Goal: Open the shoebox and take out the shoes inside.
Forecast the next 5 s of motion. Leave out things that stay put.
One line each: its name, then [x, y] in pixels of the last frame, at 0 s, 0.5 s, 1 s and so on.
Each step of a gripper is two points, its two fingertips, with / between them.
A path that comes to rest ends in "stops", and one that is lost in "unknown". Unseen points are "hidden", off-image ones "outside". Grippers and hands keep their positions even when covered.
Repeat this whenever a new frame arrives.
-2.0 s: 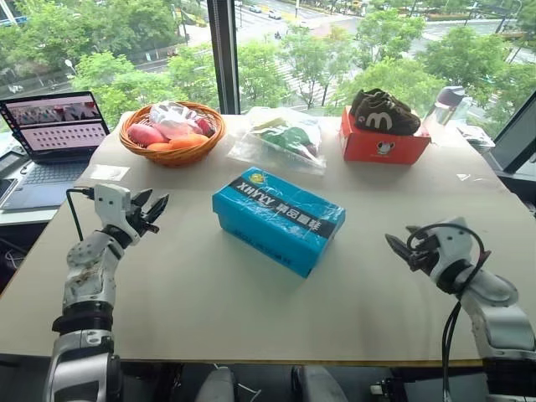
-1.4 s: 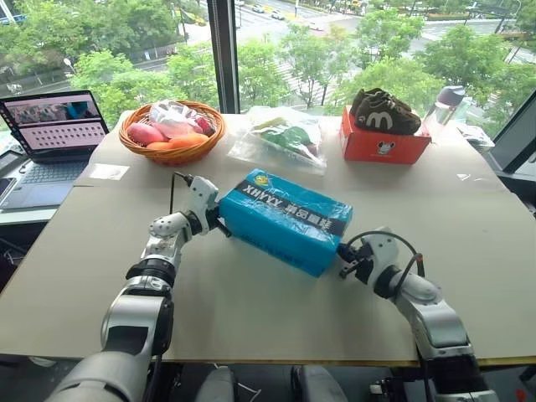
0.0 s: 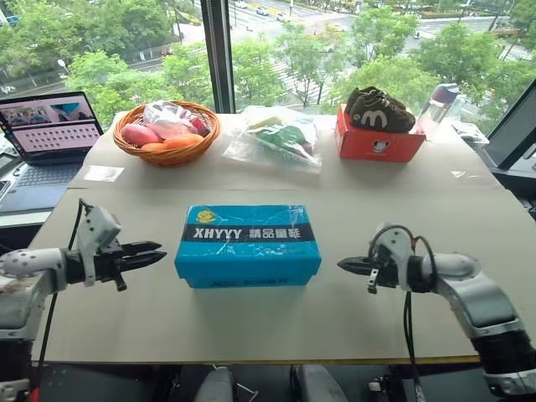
blue shoebox: [248, 246] [247, 246] [246, 245] [245, 243] [247, 238] [243, 227] [245, 233] [240, 234] stops
left gripper: [162, 245]/[167, 253] [148, 216]/[156, 244] [137, 219]/[144, 255] [129, 233]/[133, 272] [124, 240]/[127, 279] [124, 243]/[129, 283] [128, 245]/[134, 285] [138, 245]/[145, 284] [138, 253]/[147, 291] stops
right gripper: [338, 262]/[337, 265] [317, 280]/[315, 283] [305, 281]/[304, 285] [300, 267]/[298, 270] [296, 236]/[294, 238] [288, 176]/[286, 180] [285, 144]/[283, 153] [243, 174]/[238, 208] [209, 191]/[215, 231] [217, 214]/[219, 243] [216, 219]/[217, 231]

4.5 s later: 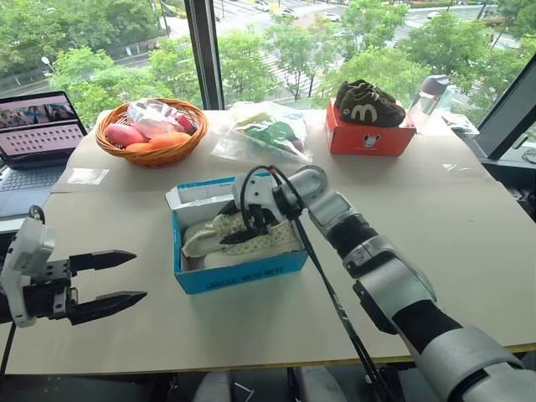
blue shoebox: [238, 235] [238, 235] [232, 227] [226, 214] [229, 207] [237, 224] [242, 229] [243, 229] [250, 229] [241, 229] [241, 229]
cream patterned shoe: [224, 234] [224, 234] [219, 224] [215, 208] [220, 208] [226, 218] [227, 222] [225, 209] [332, 130] [391, 198] [401, 200]
cream patterned shoe: [254, 246] [254, 246] [246, 242] [238, 235] [241, 235] [248, 239] [250, 248] [254, 249] [261, 248] [252, 247] [252, 247]
left gripper: [137, 255]/[147, 292] [140, 253]/[150, 292] [144, 251]/[153, 289] [148, 249]/[157, 287] [155, 246]/[164, 283] [158, 242]/[168, 278] [157, 243]/[167, 280] [157, 243]/[167, 280] [164, 243]/[172, 279] [173, 240]/[178, 276] [171, 244]/[177, 280]
right gripper: [217, 214]/[219, 243] [216, 219]/[217, 231] [215, 206]/[214, 215] [216, 190]/[214, 199] [219, 186]/[217, 195] [226, 197]/[224, 206] [229, 203]/[229, 212] [233, 179]/[231, 188] [343, 102]/[340, 111] [396, 169]/[393, 175] [349, 143]/[338, 171]

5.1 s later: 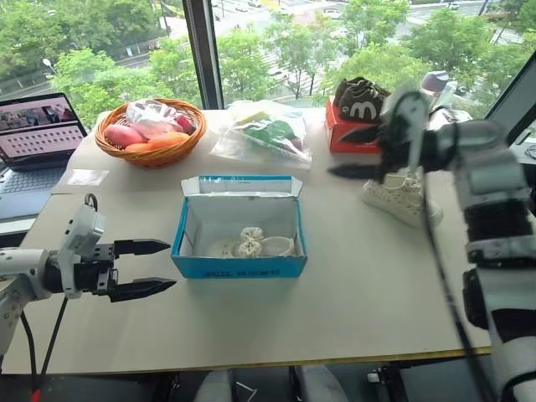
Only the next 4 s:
cream patterned shoe: [252, 247] [253, 247] [254, 247] [255, 247] [257, 245] [253, 189] [361, 146] [365, 202] [363, 214]
left gripper: [171, 245]/[177, 281] [171, 246]/[177, 282] [170, 248]/[178, 284] [168, 250]/[178, 286] [167, 250]/[178, 286] [174, 245]/[182, 280] [190, 237]/[196, 271] [191, 232]/[197, 265] [152, 196]/[172, 219]
right gripper: [339, 138]/[327, 170] [279, 187]/[282, 220] [261, 209]/[271, 238] [243, 230]/[260, 256] [243, 224]/[248, 234] [256, 154]/[256, 167] [379, 111]/[376, 121] [381, 169]/[375, 180] [394, 145]/[374, 170]

